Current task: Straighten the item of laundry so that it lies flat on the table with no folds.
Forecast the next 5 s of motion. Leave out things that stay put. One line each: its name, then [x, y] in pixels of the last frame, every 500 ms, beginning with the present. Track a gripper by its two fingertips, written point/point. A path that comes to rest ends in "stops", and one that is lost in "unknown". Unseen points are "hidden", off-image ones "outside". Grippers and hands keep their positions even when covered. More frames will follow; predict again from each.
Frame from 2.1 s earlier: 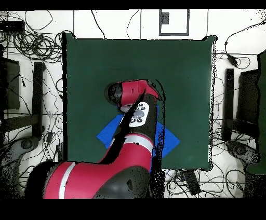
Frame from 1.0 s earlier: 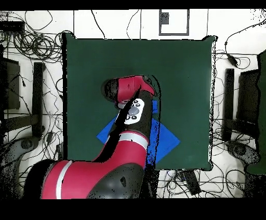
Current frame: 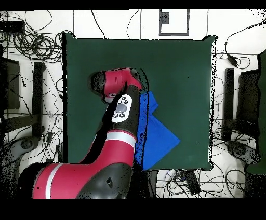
gripper: [124, 99]/[131, 100] [122, 99]/[129, 100] [116, 111]/[123, 113] [112, 121]/[119, 124] [115, 123]/[122, 127] [117, 125]/[124, 129] [117, 126]/[123, 130] [118, 129]/[125, 133] [119, 130]/[125, 134] [117, 133]/[123, 136] [115, 133]/[122, 136]

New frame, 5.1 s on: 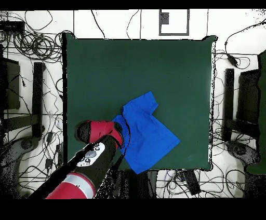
blue T-shirt: [139, 133] [139, 133] [139, 133] [139, 133] [139, 132] [138, 132] [138, 132] [138, 132] [138, 132] [136, 131] [133, 130]
gripper: [116, 133]/[122, 136] [116, 132]/[122, 136] [116, 131]/[121, 135] [115, 131]/[121, 135] [115, 131]/[120, 135] [114, 130]/[120, 135] [114, 130]/[119, 135] [114, 130]/[119, 134] [113, 130]/[118, 134] [109, 129]/[114, 134] [103, 127]/[107, 132]

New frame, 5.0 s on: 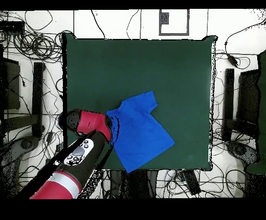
gripper: [103, 126]/[107, 132] [102, 126]/[106, 132] [102, 125]/[106, 131] [101, 124]/[105, 130] [101, 124]/[105, 130] [99, 123]/[103, 129] [99, 123]/[102, 129] [98, 122]/[101, 129] [98, 122]/[101, 129] [98, 122]/[100, 128] [96, 120]/[98, 127]

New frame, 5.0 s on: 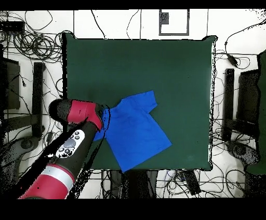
gripper: [95, 119]/[97, 126] [91, 117]/[94, 123] [88, 116]/[91, 123] [89, 121]/[92, 129] [107, 122]/[109, 131] [118, 122]/[120, 131] [117, 121]/[120, 128] [118, 120]/[122, 128] [119, 120]/[123, 127] [119, 120]/[122, 127] [121, 122]/[124, 129]

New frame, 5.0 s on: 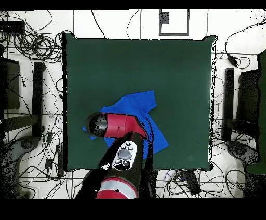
gripper: [120, 122]/[124, 129] [127, 122]/[130, 129] [129, 120]/[132, 128] [133, 123]/[136, 130] [136, 127]/[140, 133] [136, 126]/[140, 133] [136, 127]/[140, 133] [136, 125]/[140, 132] [139, 124]/[143, 130] [142, 126]/[147, 132] [143, 126]/[148, 131]

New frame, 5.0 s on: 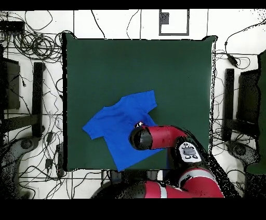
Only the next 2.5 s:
gripper: [143, 126]/[148, 131] [147, 126]/[151, 132] [153, 122]/[157, 128] [154, 120]/[158, 126] [154, 120]/[158, 127] [153, 124]/[157, 131]

